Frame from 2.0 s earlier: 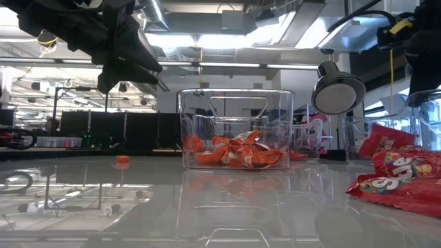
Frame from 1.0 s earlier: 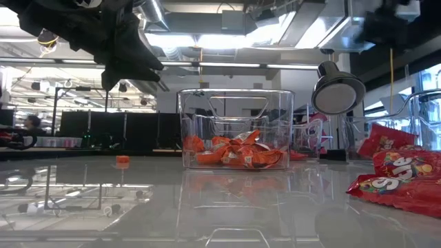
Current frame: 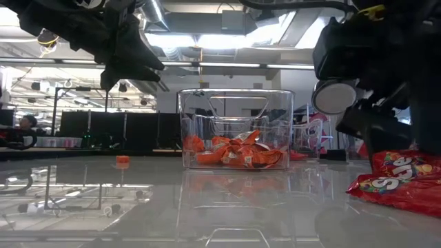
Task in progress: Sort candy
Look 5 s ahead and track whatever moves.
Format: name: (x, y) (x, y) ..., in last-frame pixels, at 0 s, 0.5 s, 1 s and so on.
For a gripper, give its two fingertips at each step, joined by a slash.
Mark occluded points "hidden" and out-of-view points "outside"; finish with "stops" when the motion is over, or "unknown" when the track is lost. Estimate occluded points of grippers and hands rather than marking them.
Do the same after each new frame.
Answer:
red Skittles packet: (409, 172) (411, 160) (396, 114) (372, 72) (394, 99) (418, 132) (424, 155) (424, 155) (424, 155) hidden (424, 155)
red Skittles packet: (412, 194) (424, 183) (434, 182) (434, 182) (434, 182) (434, 182) (434, 182) (434, 182) (434, 182) (430, 182) (426, 181)
robot's right gripper: (426, 154)/(384, 177) (408, 166)/(406, 168) (380, 81)/(380, 81) (373, 58)/(373, 58) (387, 84)/(387, 84) (397, 97)/(403, 98) (343, 18)/(336, 47) (403, 95)/(375, 112) outside/(409, 157) outside outside

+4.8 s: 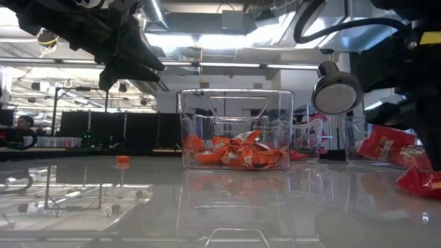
red Skittles packet: (427, 183) (426, 179) (426, 179) (426, 179) (418, 169) (403, 111) (395, 70) (407, 93) (418, 124) (415, 136) (412, 147)
red Skittles packet: hidden (433, 186) (433, 186) (433, 186) (426, 184) (416, 182) (411, 182) stops
robot's right gripper: outside (421, 134)/(421, 134) outside outside outside (399, 95)/(399, 95) (390, 59)/(390, 59) (409, 86)/(409, 86) (419, 110)/(420, 110) (401, 80)/(405, 85) (341, 25)/(331, 52)

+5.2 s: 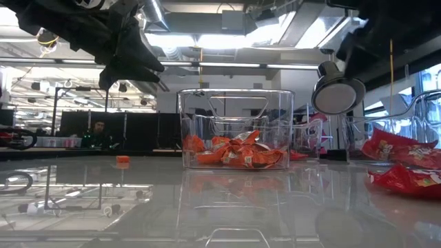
red Skittles packet: (411, 182) (411, 180) (410, 169) (409, 150) (411, 143) (415, 143) (420, 143) (424, 151) (429, 154) stops
robot's right gripper: (367, 51)/(346, 78) (405, 152)/(365, 158) (414, 199)/(374, 193) (402, 183)/(399, 183) (378, 92)/(378, 92) (397, 78)/(397, 78) (406, 95)/(407, 96) (364, 62)/(368, 75) (414, 84)/(380, 104) outside outside

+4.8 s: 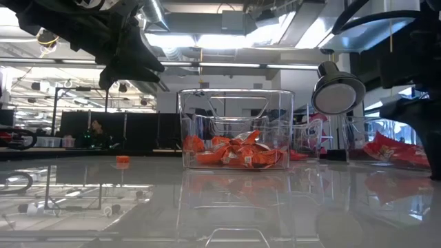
red Skittles packet: hidden hidden (387, 43) (426, 92) (430, 144) stops
robot's right gripper: outside outside (367, 44)/(366, 44) (414, 88)/(414, 88) (429, 100)/(430, 97) (388, 51)/(383, 72) outside/(423, 76) outside outside outside outside

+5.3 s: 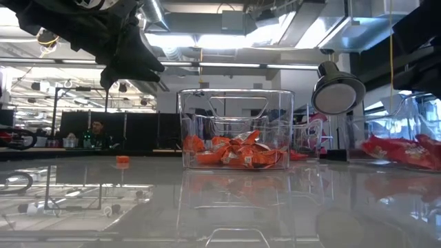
red Skittles packet: hidden hidden hidden hidden hidden hidden (400, 49) (413, 96) (425, 143) (427, 152) (427, 152)
robot's right gripper: outside outside outside outside outside outside (391, 44)/(388, 45) (420, 82)/(417, 84) (378, 14)/(368, 51) outside/(391, 89) outside/(439, 146)

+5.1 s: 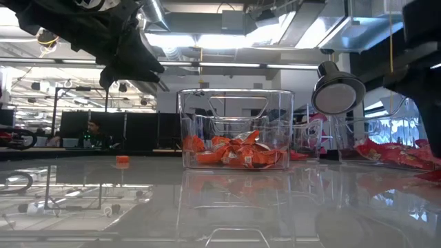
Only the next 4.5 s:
red Skittles packet: (434, 176) (435, 176) hidden (427, 87) (408, 86) (414, 114) (422, 142) (415, 141) stops
robot's right gripper: outside outside outside (391, 48)/(376, 52) (382, 76)/(381, 76) (397, 102)/(399, 99) (378, 49)/(372, 68) outside/(404, 85) outside outside

